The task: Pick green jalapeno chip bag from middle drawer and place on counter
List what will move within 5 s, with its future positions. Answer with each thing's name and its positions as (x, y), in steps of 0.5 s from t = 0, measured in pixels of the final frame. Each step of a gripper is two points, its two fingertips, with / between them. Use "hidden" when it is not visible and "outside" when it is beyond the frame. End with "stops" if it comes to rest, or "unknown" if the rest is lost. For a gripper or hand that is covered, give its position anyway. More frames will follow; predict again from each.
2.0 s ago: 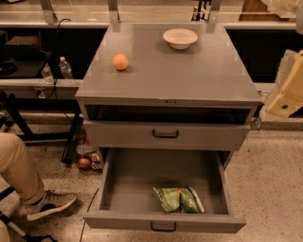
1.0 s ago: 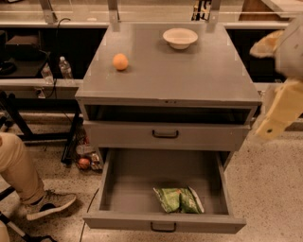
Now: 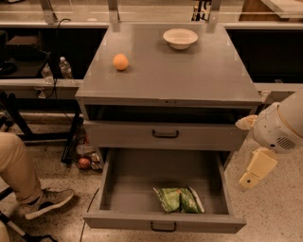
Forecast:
robot gripper: (238, 188)/(236, 124) (236, 190)/(235, 128) (229, 194)/(232, 141) (219, 199)/(228, 154) (212, 201)/(223, 161) (204, 203)/(218, 168) (194, 207)/(207, 172) (181, 211)/(195, 177) (175, 209)/(189, 177) (174, 205)/(187, 179) (177, 201)/(185, 185)

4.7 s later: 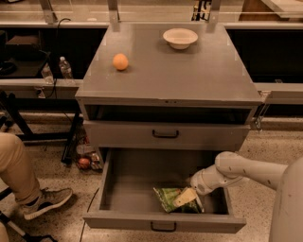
green jalapeno chip bag: (180, 200) (181, 200) (190, 195) (204, 188) (217, 181) (226, 177) (234, 173) (250, 157) (259, 142) (257, 125) (241, 104)
robot gripper: (174, 204)/(186, 181) (178, 199)/(184, 188) (190, 194)/(193, 186) (205, 188)/(208, 180) (221, 182)/(223, 174) (230, 180)/(232, 171) (239, 177)/(242, 168) (255, 162)/(259, 152) (264, 147)/(270, 136) (263, 131)/(268, 119) (246, 108)/(250, 97)

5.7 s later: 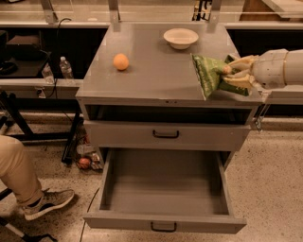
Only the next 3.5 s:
green jalapeno chip bag: (219, 76) (211, 73) (203, 70) (204, 69) stops
robot gripper: (223, 78)/(226, 67) (214, 75)/(217, 64) (205, 72)/(208, 61) (207, 84)/(218, 45) (213, 87)/(227, 40) (225, 84)/(242, 39) (238, 80)/(260, 37) (247, 77)/(272, 36)

